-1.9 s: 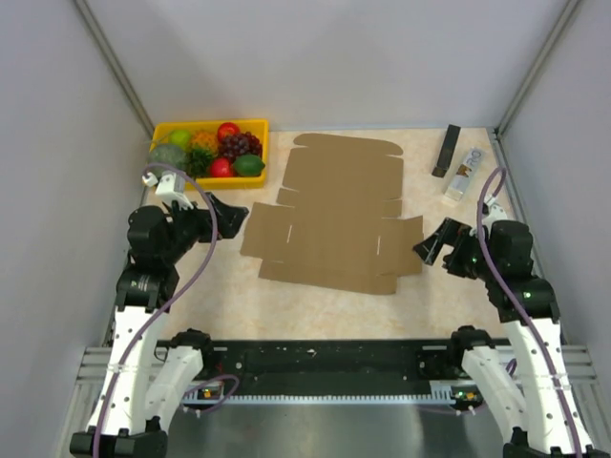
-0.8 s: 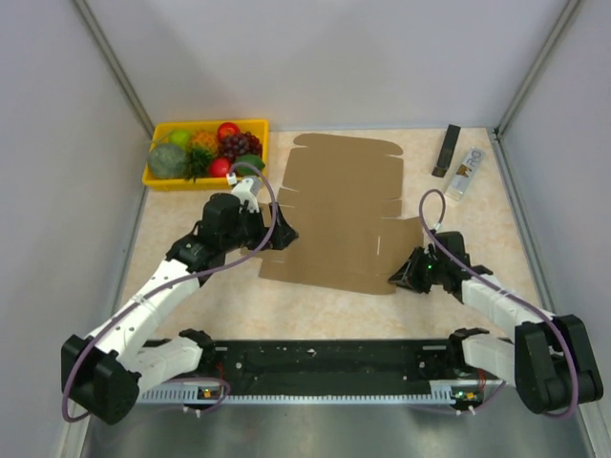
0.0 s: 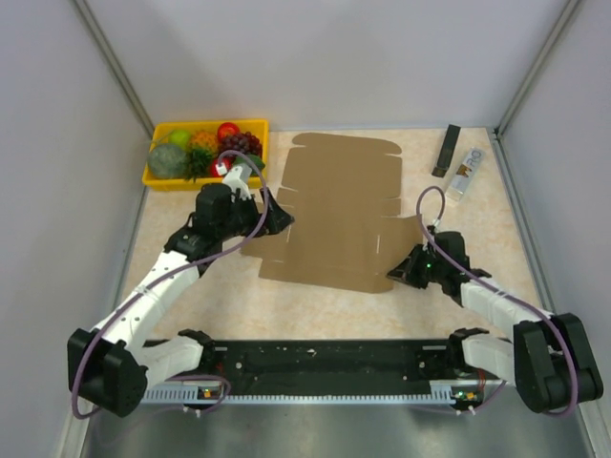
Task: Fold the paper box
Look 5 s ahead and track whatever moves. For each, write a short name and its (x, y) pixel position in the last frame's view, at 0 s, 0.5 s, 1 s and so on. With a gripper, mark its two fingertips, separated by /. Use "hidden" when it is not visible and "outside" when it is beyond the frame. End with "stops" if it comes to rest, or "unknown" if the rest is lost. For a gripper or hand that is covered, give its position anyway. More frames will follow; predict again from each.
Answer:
brown cardboard box blank: (335, 216) (345, 213) (364, 205) (371, 194) (373, 190) (372, 191) (358, 190) (338, 188) (319, 188) (324, 205) (327, 220)
robot's left gripper: (269, 221)/(292, 218) (255, 236)/(273, 224) (271, 228)/(289, 220) (288, 226)/(309, 219) (281, 245)/(299, 235) (294, 225)/(300, 219) (285, 214)/(285, 214) (266, 193)/(266, 193) (261, 190)/(261, 190) (254, 191)/(254, 191) (258, 200)/(258, 200)
robot's right gripper: (389, 274)/(389, 274) (402, 263)/(402, 263) (434, 241)/(434, 241) (441, 225)/(441, 225) (436, 220)/(437, 221) (434, 223)/(435, 223) (421, 227)/(441, 231) (364, 185)/(384, 170) (312, 163)/(317, 128) (279, 172)/(279, 147) (275, 177)/(274, 159)

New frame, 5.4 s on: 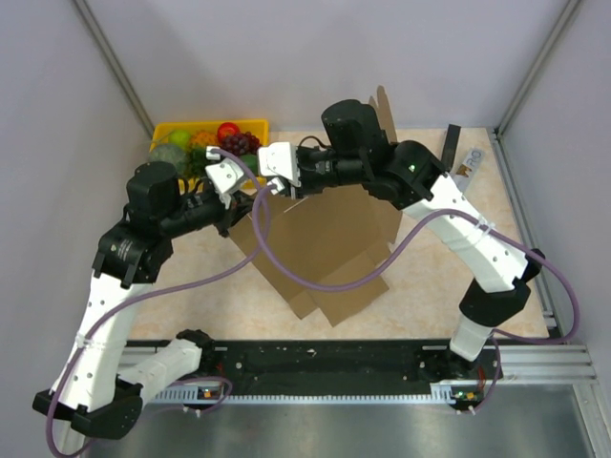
brown cardboard box blank: (327, 226) (320, 227) (307, 209) (306, 213) (316, 241) (325, 268) (340, 270) stops
robot's left gripper: (258, 202)/(258, 202) (252, 200)/(252, 200) (181, 167)/(221, 185) (124, 180)/(169, 187) (129, 184)/(172, 191) (227, 187)/(257, 194) (295, 216)/(313, 220) (280, 213)/(304, 216) (243, 210)/(266, 207) (246, 226)/(265, 222) (246, 215)/(268, 211)
robot's right gripper: (272, 185)/(271, 172) (270, 186)/(270, 185) (269, 166)/(269, 166) (268, 110)/(269, 110) (338, 119)/(338, 119) (399, 193)/(399, 193) (408, 195)/(408, 195) (410, 207)/(410, 207) (414, 212)/(433, 216) (354, 197)/(367, 198) (330, 209)/(334, 210)

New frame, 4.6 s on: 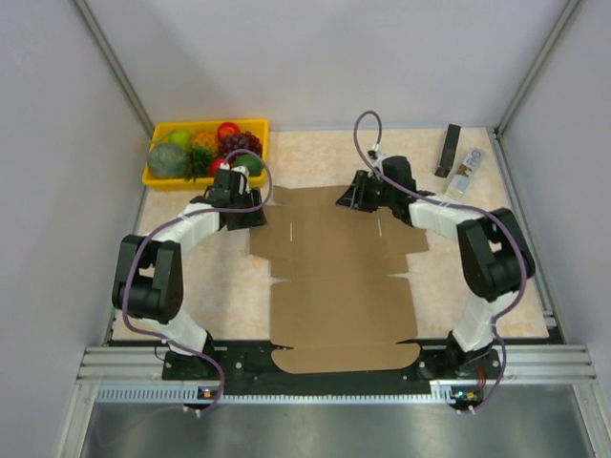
brown cardboard box blank: (341, 274) (341, 274) (335, 275) (334, 269) (330, 264) (327, 263) (334, 264) stops
robot's left gripper: (247, 225)/(265, 222) (249, 217)/(269, 214) (266, 209)/(266, 209) (280, 186)/(280, 186) (283, 178)/(283, 178) (284, 176)/(284, 176) (260, 176)/(272, 179) (305, 183)/(309, 185) (300, 144)/(318, 147) (311, 161)/(321, 163) (324, 170)/(337, 174)
robot's right gripper: (337, 203)/(343, 204) (330, 209)/(336, 210) (341, 179)/(353, 176) (348, 162)/(361, 148) (352, 170)/(361, 159) (348, 172)/(349, 171) (346, 174)/(346, 173) (344, 174)/(345, 174) stops

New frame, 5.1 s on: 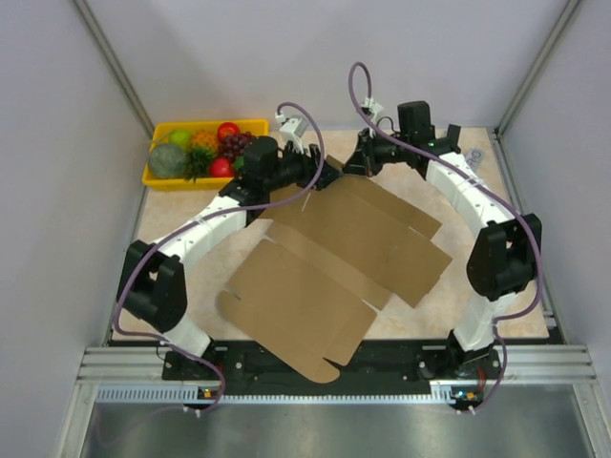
brown cardboard box blank: (332, 265) (333, 266) (334, 264) (335, 264) (338, 262) (340, 261) (340, 261) (341, 261) (355, 263) stops
robot's left gripper: (329, 169)/(342, 173) (321, 176)/(335, 179) (262, 213)/(277, 213) (261, 233)/(271, 231) (272, 218)/(288, 214) (275, 215)/(289, 213) (282, 214)/(296, 212) (289, 218)/(297, 217) (301, 224)/(301, 224) (300, 226)/(302, 227) (311, 230)/(312, 230)
robot's right gripper: (340, 172)/(340, 172) (344, 173)/(344, 173) (349, 170)/(349, 170) (351, 170)/(351, 170) (357, 169)/(357, 168) (369, 177)/(369, 177) (373, 182)/(373, 182) stops

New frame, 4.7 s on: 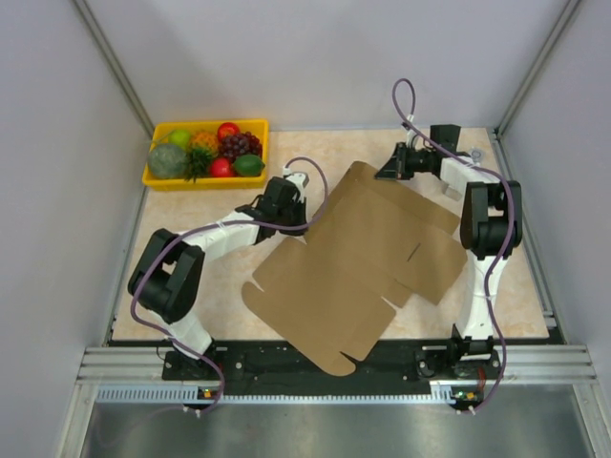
brown cardboard box blank: (355, 265) (355, 268) (350, 270) (344, 269) (338, 269) (332, 270) (325, 273) (328, 270) (328, 265) (329, 270) (330, 278)
robot's left gripper: (306, 228)/(307, 228) (312, 232)/(315, 232) (304, 233)/(317, 234) (301, 232)/(312, 232) (299, 227)/(309, 223) (300, 229)/(309, 224) (295, 229)/(307, 223) (295, 229)/(307, 223) (296, 226)/(308, 219) (285, 234)/(297, 225) (274, 241)/(291, 232)
robot's right gripper: (374, 177)/(374, 177) (373, 178)/(373, 178) (369, 179)/(369, 178) (367, 179)/(368, 179) (368, 178)/(368, 178) (364, 185)/(364, 185) (363, 194)/(363, 194) (363, 187)/(364, 187) (354, 178)/(354, 177) (346, 182)/(346, 181) (344, 184)/(344, 184)

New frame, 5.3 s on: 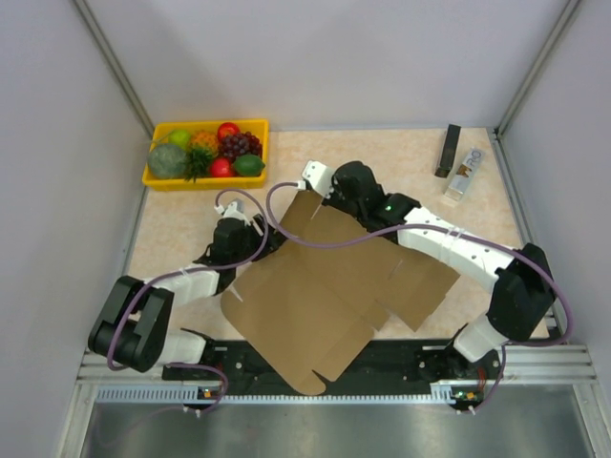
brown cardboard box blank: (331, 283) (335, 280) (339, 277) (334, 283) (330, 290) (331, 294) (331, 297) (331, 298) (329, 298) (325, 295) (324, 293)
robot's left gripper: (272, 244)/(286, 236) (269, 234)/(280, 226) (268, 205)/(285, 202) (273, 187)/(291, 186) (275, 201)/(282, 202) (289, 223)/(297, 229) (294, 205)/(306, 215) (308, 204)/(315, 211) (311, 205)/(311, 205) (304, 204)/(304, 204) (301, 201)/(301, 201)
robot's right gripper: (345, 188)/(345, 188) (356, 186)/(356, 186) (347, 189)/(348, 189) (337, 201)/(338, 201) (330, 212)/(330, 211) (330, 214)/(331, 213) (333, 216)/(333, 216) (332, 216)/(333, 216) (331, 220)/(334, 214) (346, 223)/(350, 212) (353, 222)/(354, 216)

